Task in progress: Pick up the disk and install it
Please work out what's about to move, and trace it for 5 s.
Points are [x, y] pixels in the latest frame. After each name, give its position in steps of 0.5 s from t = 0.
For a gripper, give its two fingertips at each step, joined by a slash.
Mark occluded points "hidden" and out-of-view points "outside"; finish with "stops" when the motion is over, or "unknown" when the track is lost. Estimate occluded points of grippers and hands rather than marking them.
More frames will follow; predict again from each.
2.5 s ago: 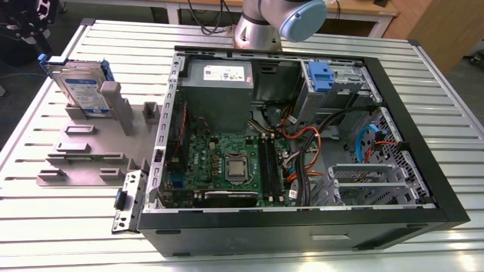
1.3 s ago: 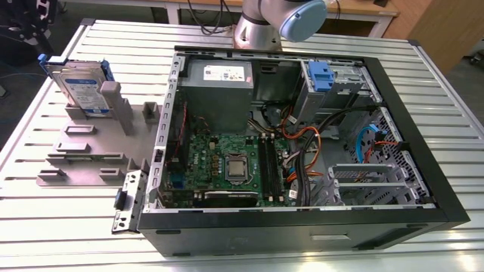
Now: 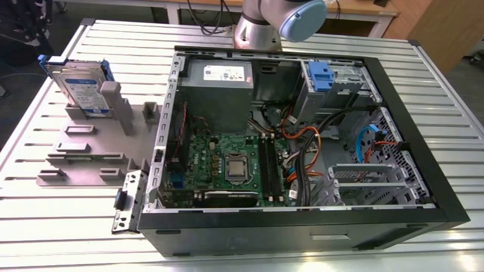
gripper: [49, 54]/[48, 54] [49, 54]/[48, 55] [52, 51]/[44, 58] [55, 48]/[41, 61] [55, 48]/[42, 63] [55, 49]/[43, 65] [56, 50]/[44, 66] stops

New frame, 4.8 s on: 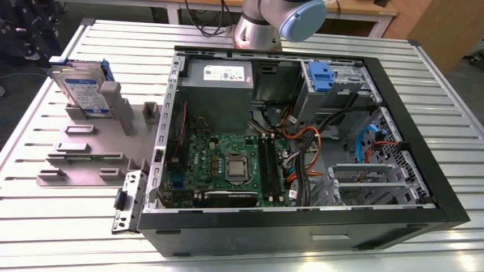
gripper: [58, 52]/[47, 68] [59, 53]/[47, 68] [60, 53]/[48, 68] [60, 53]/[49, 68] [61, 54]/[49, 69] [61, 54]/[50, 70] [62, 55]/[51, 70] [63, 56]/[52, 71] [64, 58]/[53, 73] [65, 60]/[54, 75] [66, 62]/[55, 77]

